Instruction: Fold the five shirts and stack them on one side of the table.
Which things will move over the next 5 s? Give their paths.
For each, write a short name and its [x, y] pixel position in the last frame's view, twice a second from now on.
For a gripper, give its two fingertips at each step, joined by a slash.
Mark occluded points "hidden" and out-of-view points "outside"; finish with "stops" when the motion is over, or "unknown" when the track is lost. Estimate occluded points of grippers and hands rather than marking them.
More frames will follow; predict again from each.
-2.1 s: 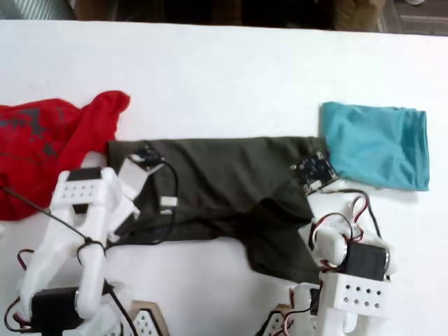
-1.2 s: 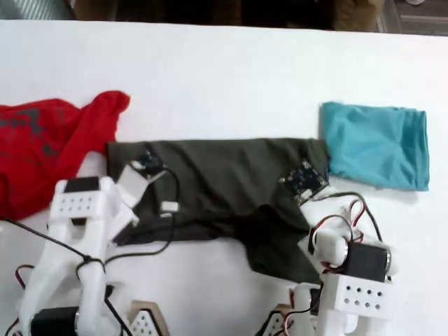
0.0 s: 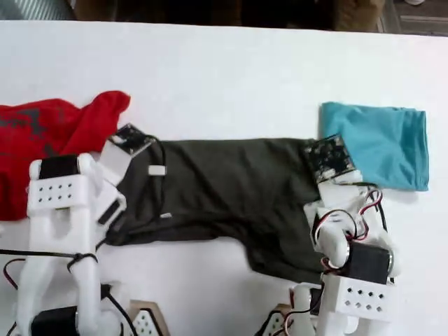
dark olive shirt: [220, 199] [220, 199] [220, 198] [219, 196] [218, 191] [217, 189] [216, 190] stops
left gripper: [115, 221]/[99, 220] [132, 182]/[113, 180] [140, 160]/[125, 159] [129, 155]/[123, 154] [119, 151]/[114, 150] [120, 155]/[112, 154] [124, 185]/[109, 184] [124, 195]/[112, 195] [127, 199]/[117, 199] [117, 185]/[106, 185] [98, 181]/[88, 181]
right gripper: [312, 211]/[328, 207] [301, 176]/[319, 173] [295, 154]/[310, 152] [300, 152]/[307, 151] [299, 147]/[304, 145] [298, 137]/[307, 134] [284, 145]/[296, 138] [263, 207]/[274, 201] [266, 234]/[274, 229] [264, 230]/[272, 224] [234, 226]/[241, 221]

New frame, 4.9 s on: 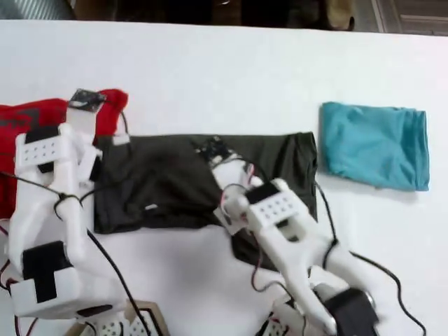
left gripper: [98, 181]/[88, 181] [98, 182]/[88, 182] [98, 167]/[88, 167] [109, 169]/[99, 169] [133, 197]/[125, 197] [118, 207]/[111, 206] [113, 205]/[106, 204] [110, 231]/[102, 230] [102, 225]/[94, 224] [100, 211]/[92, 210] [115, 190]/[107, 190]
right gripper: [234, 226]/[241, 220] [233, 227]/[240, 221] [241, 230]/[248, 224] [258, 212]/[267, 207] [288, 161]/[304, 158] [302, 154]/[308, 153] [300, 146]/[307, 144] [293, 137]/[307, 133] [292, 172]/[302, 166] [285, 244]/[293, 234] [279, 257]/[285, 241]

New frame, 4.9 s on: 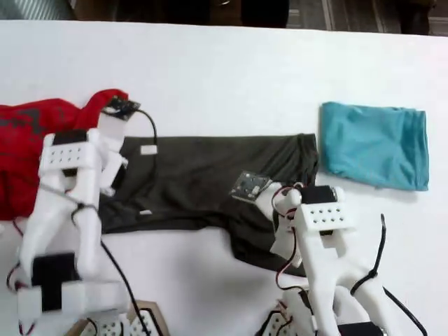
dark olive shirt: [212, 192] [212, 192] [212, 192] [211, 192] [207, 188] [201, 181] stops
right gripper: [282, 254]/[288, 239] [267, 270]/[272, 251] [267, 267]/[270, 261] [264, 260]/[266, 254] [264, 231]/[266, 225] [266, 187]/[269, 181] [266, 166]/[270, 160] [261, 177]/[269, 169] [253, 190]/[265, 180] [248, 176]/[260, 169] [250, 176]/[259, 171]

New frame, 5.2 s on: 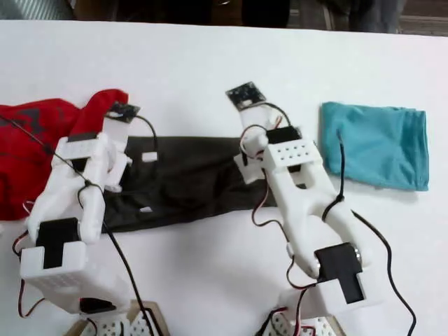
left gripper: [119, 188]/[111, 188] [119, 188]/[111, 188] [119, 188]/[111, 188] [119, 188]/[111, 188] [119, 188]/[111, 188] [118, 188]/[109, 187] [111, 186]/[100, 186] [104, 185]/[90, 185] [103, 186]/[86, 187] [106, 188]/[86, 190] [96, 183]/[84, 184]
right gripper: [251, 176]/[258, 171] [234, 179]/[242, 174] [239, 166]/[249, 160] [238, 182]/[248, 175] [255, 190]/[266, 184] [270, 196]/[283, 191] [280, 192]/[293, 188] [289, 187]/[304, 185] [292, 188]/[305, 186] [289, 191]/[299, 190] [292, 191]/[301, 190]

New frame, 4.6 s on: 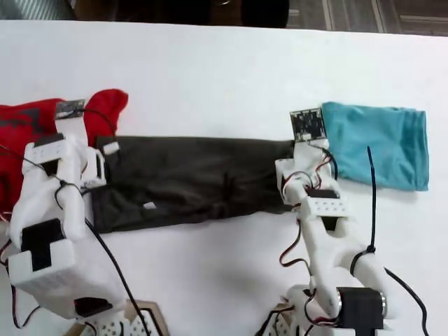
dark olive shirt: [199, 180] [192, 179] [203, 178] [226, 175] [246, 173] stops
left gripper: [107, 189]/[86, 191] [93, 181]/[83, 183] [124, 167]/[118, 167] [184, 148]/[179, 146] [243, 133]/[239, 129] [234, 122]/[224, 118] [183, 98]/[166, 93] [111, 116]/[94, 116] [103, 186]/[92, 187] [100, 192]/[91, 194] [100, 192]/[91, 194]
right gripper: [288, 192]/[298, 190] [292, 191]/[302, 190] [309, 189]/[318, 189] [335, 186]/[343, 188] [358, 183]/[365, 187] [346, 182]/[353, 186] [326, 182]/[334, 184] [251, 150]/[260, 148] [215, 153]/[228, 148] [229, 164]/[236, 161] [238, 165]/[244, 162]

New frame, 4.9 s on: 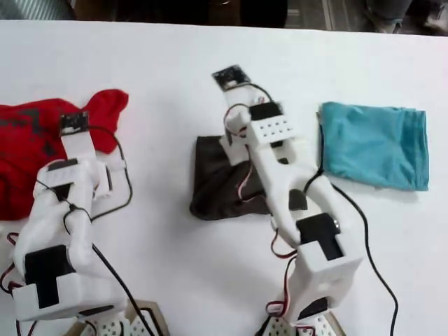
dark olive shirt: [249, 174] [250, 175] [250, 176] [250, 176] [250, 176] [250, 177] [251, 178] [254, 181] [254, 179] [255, 173] [257, 167]
right gripper: [237, 161]/[244, 158] [241, 179]/[247, 176] [244, 198]/[250, 194] [251, 205]/[259, 199] [243, 190]/[251, 184] [247, 183]/[254, 179] [280, 193]/[286, 189] [307, 194]/[314, 191] [291, 157]/[303, 154] [290, 146]/[299, 143] [289, 134]/[295, 132]

